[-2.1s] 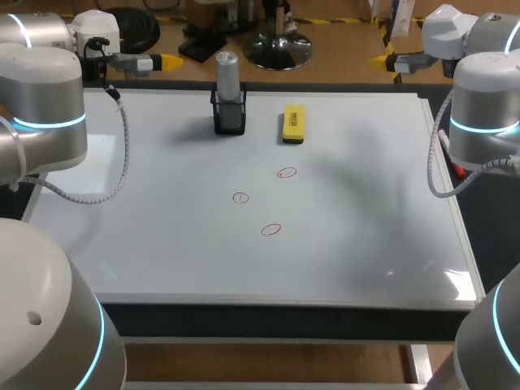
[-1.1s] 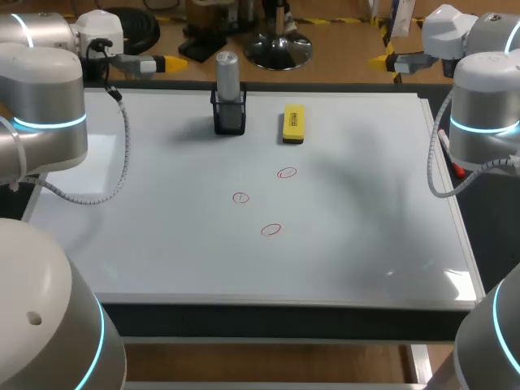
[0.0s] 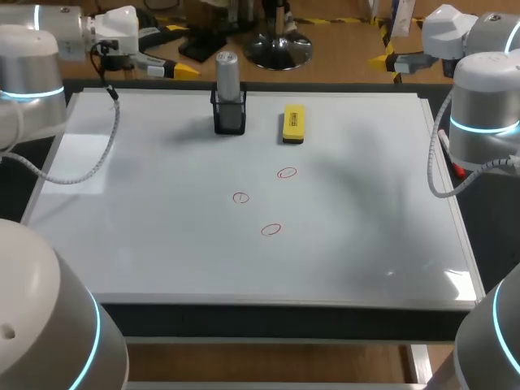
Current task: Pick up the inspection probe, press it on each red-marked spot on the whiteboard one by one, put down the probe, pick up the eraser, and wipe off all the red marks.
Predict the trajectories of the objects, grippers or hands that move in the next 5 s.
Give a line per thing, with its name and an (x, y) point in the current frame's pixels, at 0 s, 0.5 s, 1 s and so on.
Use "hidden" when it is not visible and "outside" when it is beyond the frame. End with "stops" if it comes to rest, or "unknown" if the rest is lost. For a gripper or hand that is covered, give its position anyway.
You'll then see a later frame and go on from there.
gray cylindrical probe: (229, 89) (229, 89) (229, 89) (229, 89) (229, 89) (229, 87) (230, 80) (227, 61) (212, 43) (180, 47) (156, 65)
robot's left gripper: (193, 50) (213, 58) (227, 65) (241, 69) (245, 71) (245, 73) (244, 63) (243, 41) (229, 19) (191, 22) (155, 41)

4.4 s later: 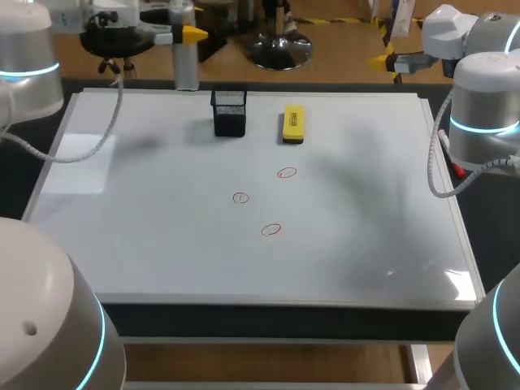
gray cylindrical probe: (184, 43) (161, 61) (137, 80) (128, 87) stops
robot's left gripper: (199, 21) (161, 36) (139, 57) (138, 62) stops
robot's right gripper: (393, 44) (393, 44) (393, 44) (393, 44) (393, 44) (376, 55) (357, 63) (348, 66) (339, 69) (338, 67) (328, 84)

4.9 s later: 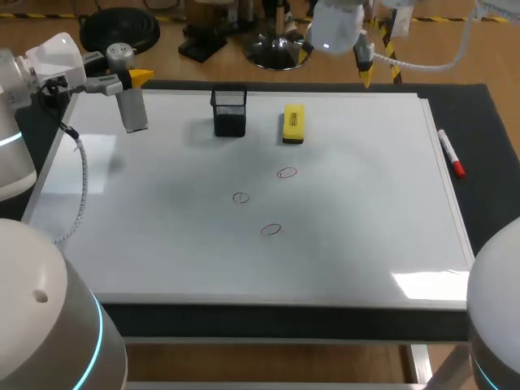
gray cylindrical probe: (128, 88) (128, 88) (128, 88) (128, 88) (128, 88) (128, 88) (128, 88) (128, 88) (128, 88) (140, 95) (155, 104)
yellow whiteboard eraser: (293, 124) (293, 124) (293, 124) (293, 124) (293, 124) (301, 119) (340, 112) (384, 125) (399, 137) stops
robot's right gripper: (333, 75) (310, 103) (302, 120) (296, 123) (294, 123) (303, 118) (342, 110) (387, 123) (403, 137) stops

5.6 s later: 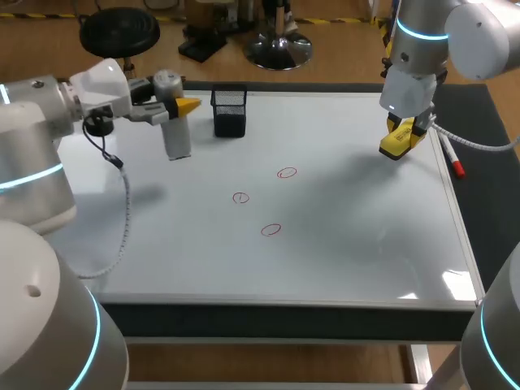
gray cylindrical probe: (173, 115) (193, 129) (213, 144) (233, 159) (237, 161) (238, 163) (238, 163) (238, 163) (224, 156) (193, 150) (163, 157)
robot's left gripper: (185, 89) (222, 110) (239, 127) (249, 137) (253, 139) (254, 141) (253, 142) (254, 143) (241, 133) (205, 124) (175, 132)

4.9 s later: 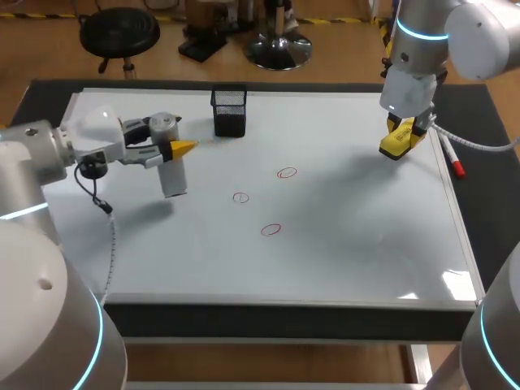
gray cylindrical probe: (169, 155) (141, 165) (127, 170) stops
yellow whiteboard eraser: (401, 139) (401, 139) (401, 139) (401, 139) (384, 144) (339, 156) (294, 168) (260, 180) (243, 187) (238, 188) (237, 189)
robot's left gripper: (181, 130) (151, 140) (133, 143) stops
robot's right gripper: (404, 137) (404, 137) (404, 137) (404, 137) (397, 139) (338, 150) (293, 164) (256, 179) (243, 182) (234, 183) (234, 186)

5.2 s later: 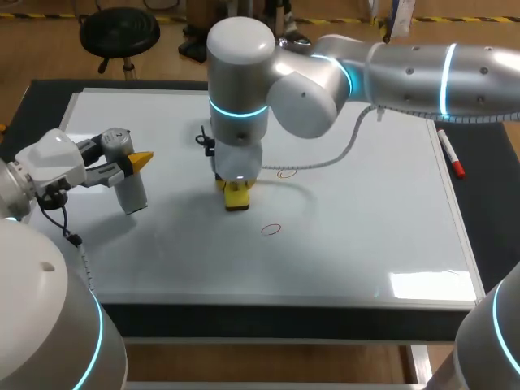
yellow whiteboard eraser: (236, 189) (242, 184) (248, 179) (234, 182) (228, 189) (231, 192) (244, 190) (253, 182) (263, 164) (275, 145) (282, 141)
robot's right gripper: (235, 186) (248, 185) (253, 180) (232, 176) (225, 184) (231, 190) (243, 186) (253, 182) (264, 154) (274, 142) (277, 140)

